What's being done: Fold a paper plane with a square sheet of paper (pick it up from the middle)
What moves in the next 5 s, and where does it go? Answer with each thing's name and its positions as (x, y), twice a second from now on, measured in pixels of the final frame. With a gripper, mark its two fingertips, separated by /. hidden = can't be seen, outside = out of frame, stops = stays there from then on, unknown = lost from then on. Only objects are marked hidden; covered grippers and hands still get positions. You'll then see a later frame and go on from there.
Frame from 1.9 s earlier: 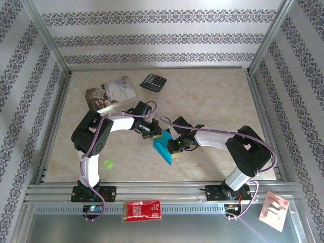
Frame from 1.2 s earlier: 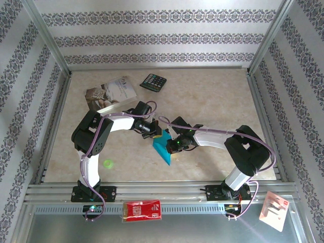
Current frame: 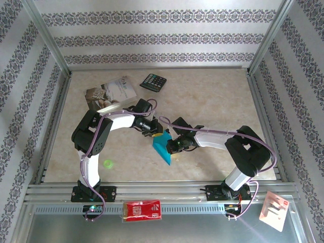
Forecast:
robot's left gripper: (161, 134)/(162, 134) (153, 137)/(153, 137) (168, 156)/(168, 156) (169, 159)/(169, 159) (169, 161)/(169, 161) (168, 162)/(168, 162) (170, 163)/(170, 163) (171, 162)/(171, 162) (170, 163)/(170, 163) (168, 155)/(168, 155) (166, 157)/(166, 157)

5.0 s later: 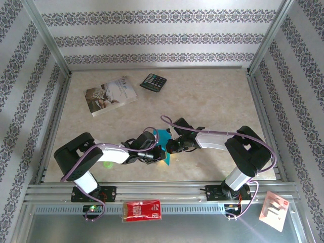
robot's left gripper: (166, 157)/(166, 157) (163, 154)/(163, 154) (160, 148)/(160, 148) (159, 142)/(159, 142) (160, 147)/(161, 146) (158, 148)/(159, 148) stops
robot's right gripper: (168, 151)/(168, 151) (168, 151)/(168, 151) (168, 151)/(168, 151) (168, 151)/(168, 151) (168, 151)/(168, 151) (167, 150)/(167, 150) (167, 150)/(169, 150) (166, 155)/(168, 155) (162, 160)/(162, 160) (165, 162)/(165, 162) (168, 165)/(168, 165)

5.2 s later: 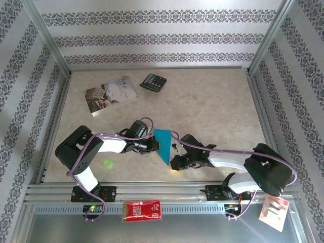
robot's left gripper: (159, 149)/(159, 149) (159, 149)/(159, 149) (159, 149)/(159, 149) (160, 149)/(161, 148) (162, 155)/(162, 155) (161, 153)/(161, 153) (156, 147)/(156, 147) (151, 141)/(151, 140) (157, 146)/(157, 146) stops
robot's right gripper: (171, 167)/(171, 167) (162, 157)/(162, 157) (164, 160)/(164, 160) (164, 160)/(164, 160) (164, 160)/(164, 160) (164, 161)/(164, 161) (164, 161)/(164, 161) (164, 161)/(164, 161) (164, 160)/(164, 160) (162, 157)/(162, 157) (164, 160)/(164, 160)

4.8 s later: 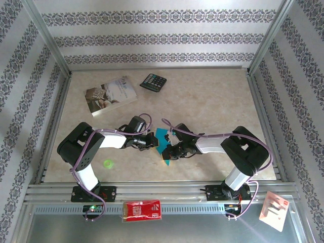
robot's left gripper: (158, 145)/(158, 145) (158, 146)/(158, 146) (158, 146)/(158, 146) (154, 144)/(157, 142) (150, 146)/(155, 145) (151, 147)/(156, 145) (151, 147)/(156, 145) (151, 145)/(156, 143) (152, 144)/(156, 142) stops
robot's right gripper: (163, 159)/(163, 159) (164, 163)/(164, 163) (168, 168)/(168, 168) (164, 152)/(165, 152) (168, 152)/(168, 152) (167, 151)/(167, 151) (167, 151)/(167, 151) (167, 151)/(167, 151) (167, 151)/(168, 151) (168, 149)/(168, 149) (166, 141)/(170, 140)

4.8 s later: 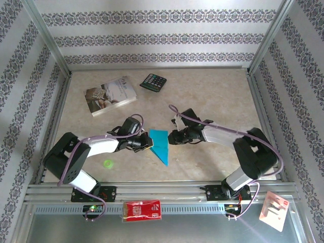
robot's left gripper: (153, 145)/(153, 145) (154, 137)/(154, 137) (155, 138)/(155, 138) (155, 140)/(155, 140) stops
robot's right gripper: (169, 142)/(171, 142) (164, 150)/(170, 147) (159, 151)/(166, 148) (160, 150)/(166, 148) (161, 150)/(165, 148) (161, 150)/(167, 147) (161, 149)/(168, 146) (163, 149)/(167, 147) (164, 149)/(167, 147) stops

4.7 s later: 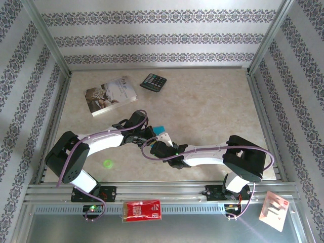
robot's left gripper: (156, 140)/(156, 140) (157, 141)/(157, 141) (150, 139)/(155, 136) (147, 139)/(149, 137) (147, 140)/(152, 136) (152, 134)/(158, 128) (158, 131)/(161, 129) (158, 131)/(159, 131) (158, 130)/(158, 130) (149, 126)/(155, 123) (146, 138)/(151, 135)
robot's right gripper: (165, 149)/(168, 147) (167, 148)/(167, 148) (169, 148)/(169, 148) (169, 149)/(169, 149) (169, 150)/(169, 150) (169, 150)/(170, 150) stops

